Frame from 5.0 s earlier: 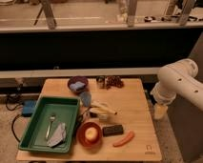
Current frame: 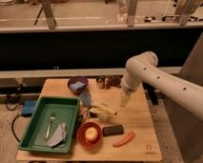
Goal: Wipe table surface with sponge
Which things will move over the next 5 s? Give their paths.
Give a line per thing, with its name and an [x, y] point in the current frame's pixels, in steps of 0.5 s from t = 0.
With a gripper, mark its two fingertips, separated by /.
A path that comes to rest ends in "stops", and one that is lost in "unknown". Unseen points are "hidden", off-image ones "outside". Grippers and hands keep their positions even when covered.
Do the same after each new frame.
robot's right gripper: [120, 105]/[118, 85] [115, 103]/[114, 83] [111, 102]/[110, 82] [105, 100]/[103, 80] [101, 98]/[98, 79] [97, 97]/[94, 78] [95, 95]/[91, 77] [93, 95]/[88, 77] [93, 95]/[87, 78] [93, 95]/[86, 79] [93, 96]/[86, 80]

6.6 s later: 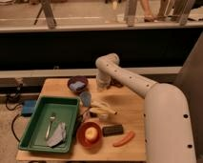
robot's right gripper: [97, 94]/[95, 89] [94, 94]/[88, 86] [94, 95]/[83, 82] [94, 95]/[83, 82] [94, 97]/[84, 84] [93, 92]/[82, 78] [92, 86]/[80, 72] [85, 84]/[72, 72] [84, 84]/[70, 73] [85, 85]/[72, 75] [84, 86]/[74, 77]

